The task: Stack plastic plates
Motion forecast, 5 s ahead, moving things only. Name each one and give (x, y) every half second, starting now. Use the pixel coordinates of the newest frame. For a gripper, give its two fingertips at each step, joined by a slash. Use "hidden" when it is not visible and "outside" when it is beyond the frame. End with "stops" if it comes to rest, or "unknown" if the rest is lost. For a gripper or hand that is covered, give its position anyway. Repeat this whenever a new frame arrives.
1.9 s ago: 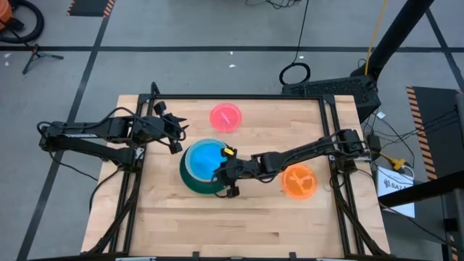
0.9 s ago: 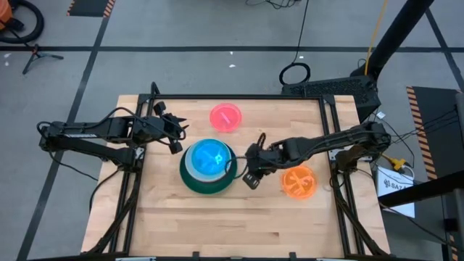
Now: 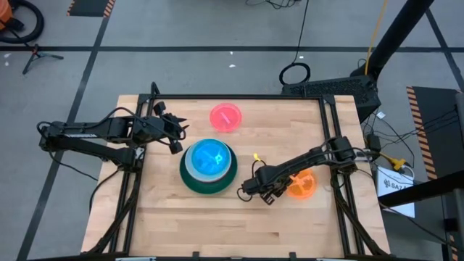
translucent orange plate: (299, 181) (301, 181) (297, 175) (287, 162) (248, 156) (217, 157) (211, 157) stops
robot's left gripper: (187, 120)/(189, 125) (187, 120)/(189, 125) (187, 120)/(189, 125) (187, 120)/(189, 125) (187, 120)/(189, 125) (187, 120)/(189, 125) (187, 120)/(189, 125) (187, 120)/(190, 125) (196, 125)/(198, 130) (211, 122)/(213, 127) (211, 112)/(214, 116)
robot's right gripper: (284, 188)/(287, 184) (282, 187)/(285, 183) (286, 185)/(287, 184) (284, 178)/(284, 178) (254, 162)/(254, 162) (224, 172)/(224, 172) (226, 171)/(225, 167) (244, 164)/(243, 160) (249, 158)/(249, 155) (257, 134)/(258, 130) (259, 133)/(260, 130)

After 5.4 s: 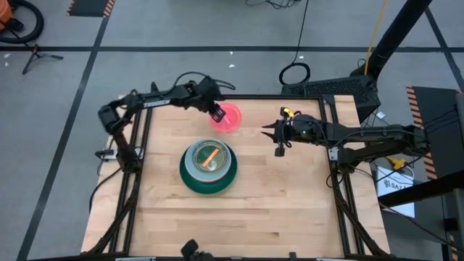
translucent pink plate: (225, 117) (225, 117) (225, 117) (225, 116) (227, 117) (228, 116) (227, 114) (222, 126) (215, 149) (212, 158) (212, 157)
robot's left gripper: (216, 107)/(219, 110) (214, 110)/(217, 112) (210, 106)/(214, 109) (212, 110)/(215, 112) (214, 111)/(217, 113) (217, 110)/(217, 110) (218, 96)/(218, 96) (207, 123)/(207, 123) (207, 142)/(207, 142) (206, 141)/(206, 142) (204, 139)/(205, 140)

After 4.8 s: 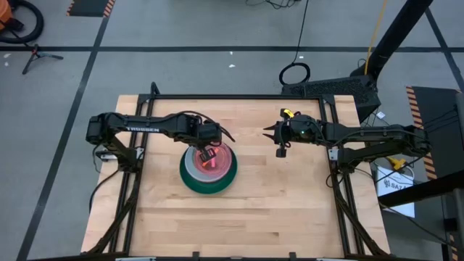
dark green plate: (208, 167) (208, 167) (208, 167) (208, 167) (208, 167) (208, 167) (208, 167) (208, 167) (206, 162) (205, 157) (205, 153)
light grey plate: (208, 161) (208, 161) (208, 161) (208, 161) (208, 161) (208, 161) (208, 161) (208, 161) (205, 156) (204, 150) (204, 146)
translucent blue plate: (210, 157) (210, 157) (209, 157) (208, 157) (206, 157) (206, 157) (206, 157) (206, 157) (204, 152) (203, 148) (203, 143)
translucent orange plate: (210, 157) (210, 157) (209, 157) (208, 156) (206, 156) (206, 157) (206, 157) (206, 157) (204, 152) (203, 147) (203, 143)
translucent pink plate: (212, 158) (210, 156) (209, 156) (208, 155) (206, 156) (206, 157) (206, 157) (206, 157) (204, 152) (203, 147) (203, 143)
robot's left gripper: (204, 139)/(205, 140) (208, 141)/(209, 143) (214, 152)/(215, 153) (212, 155)/(213, 156) (209, 155)/(209, 156) (218, 185)/(217, 187) (202, 207)/(202, 209) (199, 210)/(199, 211) (197, 193)/(197, 195) (198, 177)/(198, 178) (196, 173)/(196, 174)
robot's right gripper: (263, 133)/(263, 129) (263, 133)/(263, 129) (263, 133)/(263, 129) (263, 133)/(263, 129) (263, 133)/(263, 129) (262, 133)/(263, 129) (248, 177)/(247, 174) (235, 195)/(234, 191) (225, 188)/(224, 184) (224, 175)/(224, 171) (231, 162)/(231, 158)

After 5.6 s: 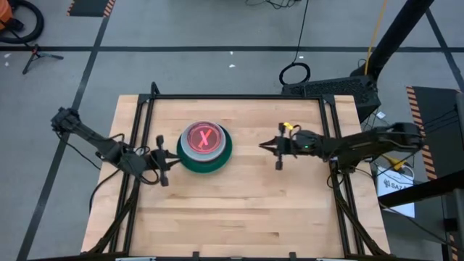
robot's left gripper: (186, 158)/(187, 160) (180, 150)/(180, 151) (179, 149)/(179, 151) (180, 153)/(180, 155) stops
robot's right gripper: (258, 146)/(258, 145) (279, 139)/(279, 139) (286, 138)/(286, 138) (289, 139)/(289, 139) stops

